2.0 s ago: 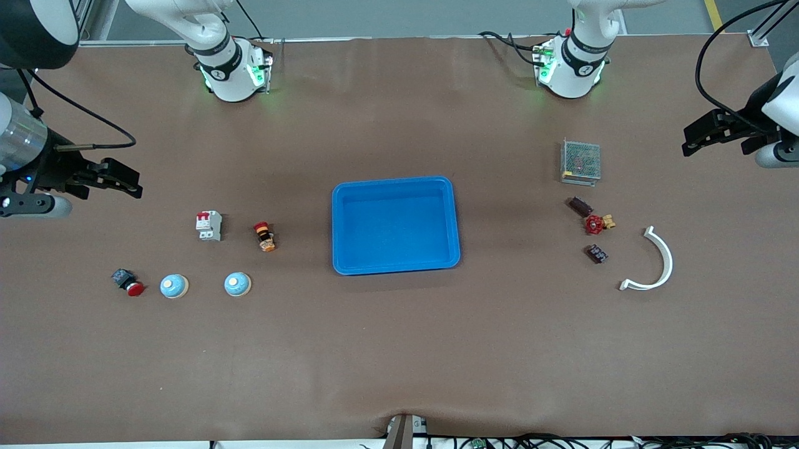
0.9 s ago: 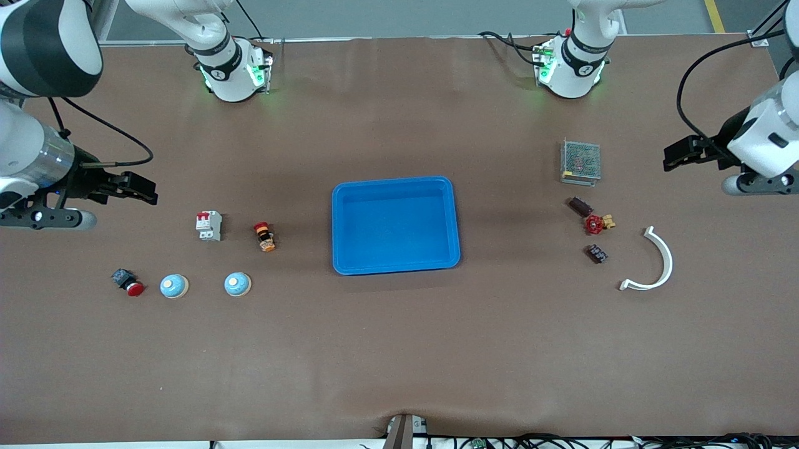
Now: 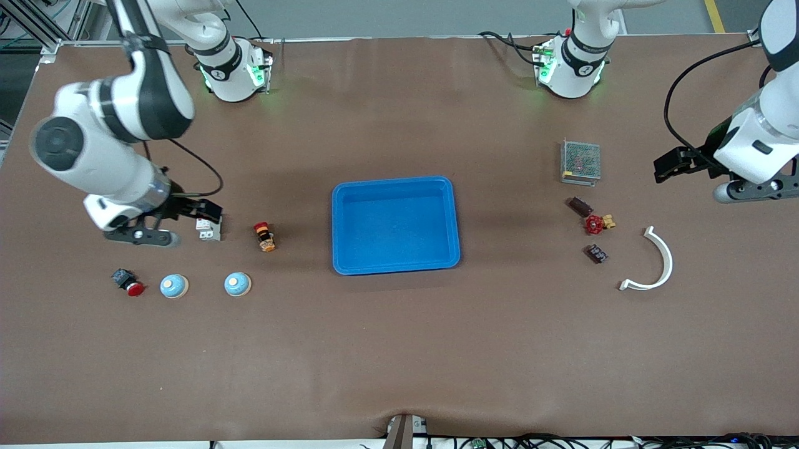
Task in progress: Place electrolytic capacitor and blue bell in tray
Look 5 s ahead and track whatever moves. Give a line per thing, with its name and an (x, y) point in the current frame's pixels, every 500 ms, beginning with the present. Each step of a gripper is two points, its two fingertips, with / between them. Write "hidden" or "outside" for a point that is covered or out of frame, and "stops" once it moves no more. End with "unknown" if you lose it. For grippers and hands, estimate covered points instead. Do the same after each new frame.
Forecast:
robot's left gripper: (658, 179)/(707, 174) (662, 177)/(712, 173) (662, 177)/(712, 173) (661, 176)/(712, 172) (632, 176)/(678, 172) (596, 187)/(636, 181) (579, 201)/(613, 190) (578, 213)/(603, 201) (579, 214)/(597, 203) (579, 210)/(595, 199) (573, 214)/(585, 205)
robot's right gripper: (179, 216)/(218, 220) (202, 229)/(236, 233) (193, 227)/(229, 230) (112, 209)/(156, 207) (74, 204)/(122, 200) (156, 231)/(195, 233) (185, 243)/(218, 248) (179, 232)/(212, 238) (205, 253)/(240, 256) (220, 284)/(254, 286) (210, 297)/(243, 300)

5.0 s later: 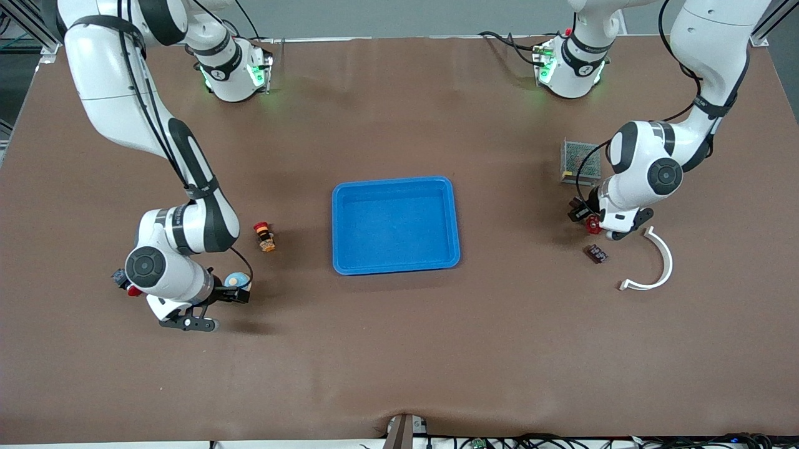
blue bell: (237, 284) (237, 284) (238, 283) (239, 282) (239, 281) (267, 269) (321, 247) (358, 236) (358, 244) stops
dark cylindrical capacitor: (579, 207) (566, 208) (533, 212) (493, 210) (453, 207) (433, 206) stops
robot's left gripper: (573, 214)/(585, 205) (566, 215)/(574, 209) (528, 219)/(536, 212) (473, 213)/(481, 206) (439, 208)/(447, 201) (428, 213)/(436, 206) (426, 213)/(434, 205) (423, 222)/(442, 202) (451, 240)/(474, 215) (519, 253)/(545, 226) (579, 259)/(604, 232)
robot's right gripper: (210, 297)/(243, 300) (209, 294)/(241, 298) (219, 288)/(251, 292) (221, 282)/(253, 286) (225, 282)/(248, 285) (238, 270)/(260, 273) (319, 238)/(342, 241) (345, 233)/(367, 235) (346, 241)/(368, 243) (347, 244)/(368, 246) (346, 247)/(372, 251)

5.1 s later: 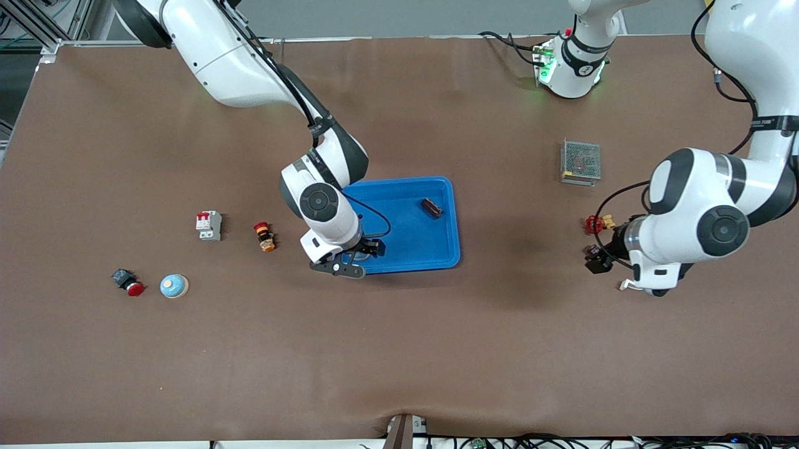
blue bell: (174, 286) (174, 286) (174, 286) (174, 286) (174, 286) (174, 286) (174, 286) (174, 286) (193, 275) (248, 256) (320, 230)
short black capacitor: (597, 253) (597, 253) (597, 253) (597, 253) (596, 256) (569, 259) (525, 255) (482, 244) (451, 242) (436, 245) (434, 247)
robot's left gripper: (591, 259)/(616, 233) (605, 267)/(628, 240) (604, 272)/(624, 247) (587, 262)/(604, 243) (590, 258)/(597, 249) (564, 263)/(570, 253) (520, 256)/(527, 245) (477, 244)/(483, 234) (445, 243)/(451, 233) (431, 248)/(435, 237) (430, 249)/(434, 237)
robot's right gripper: (344, 249)/(375, 254) (318, 259)/(353, 264) (225, 287)/(260, 292) (171, 287)/(205, 290) (139, 286)/(172, 287) (145, 289)/(178, 290) (150, 288)/(182, 288) (159, 288)/(180, 288) (178, 278)/(199, 278) (234, 256)/(255, 259) (311, 226)/(330, 234)

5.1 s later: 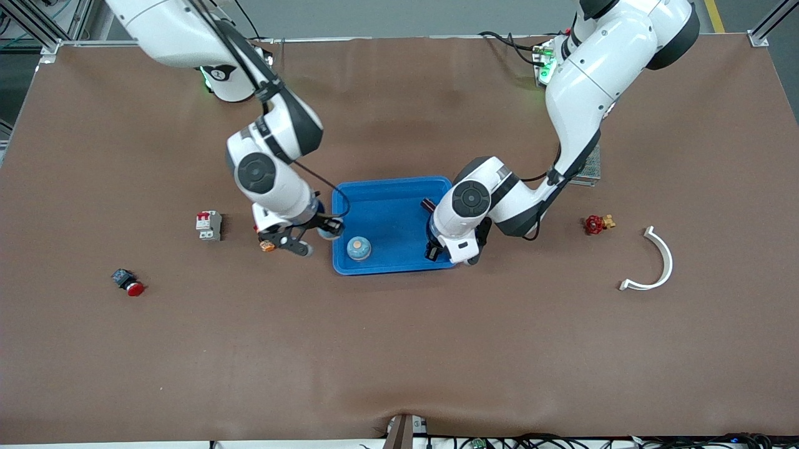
blue bell: (330, 227) (358, 212) stops
robot's left gripper: (429, 250)/(434, 236) (437, 265)/(452, 237) (485, 266)/(510, 239) (549, 265)/(580, 240) (610, 252)/(649, 231) (673, 209)/(721, 196) (697, 168)/(752, 158) (706, 152)/(759, 147) (708, 149)/(762, 145) (702, 144)/(756, 140) (703, 138)/(757, 133)
robot's right gripper: (319, 223)/(338, 231) (348, 207)/(366, 215) (345, 208)/(362, 217) (348, 211)/(365, 219) (350, 208)/(375, 223) (319, 233)/(348, 246) (254, 251)/(289, 260) (189, 225)/(233, 230) (115, 194)/(167, 195) (35, 160)/(89, 163) (16, 151)/(69, 154)

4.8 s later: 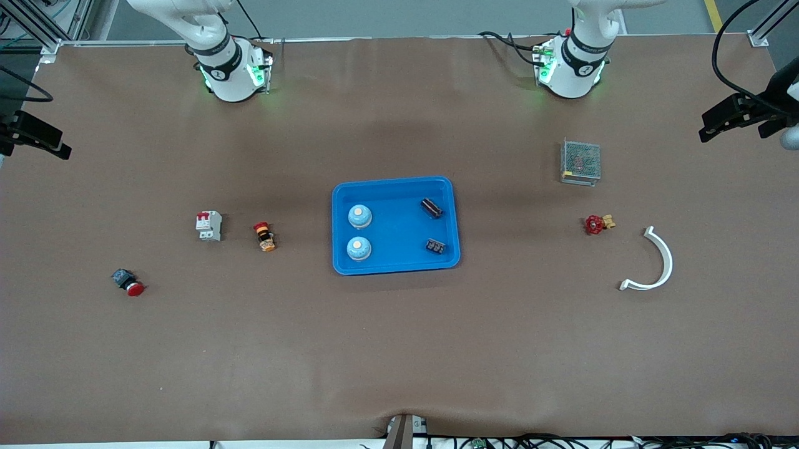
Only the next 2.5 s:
robot's left gripper: (703, 138)/(757, 134) (702, 138)/(756, 134) (684, 137)/(738, 136) (669, 141)/(722, 141) (670, 142)/(724, 142) (678, 140)/(733, 140)
robot's right gripper: (15, 152)/(68, 154) (16, 151)/(69, 154) (21, 156)/(72, 160) (35, 161)/(83, 163) stops

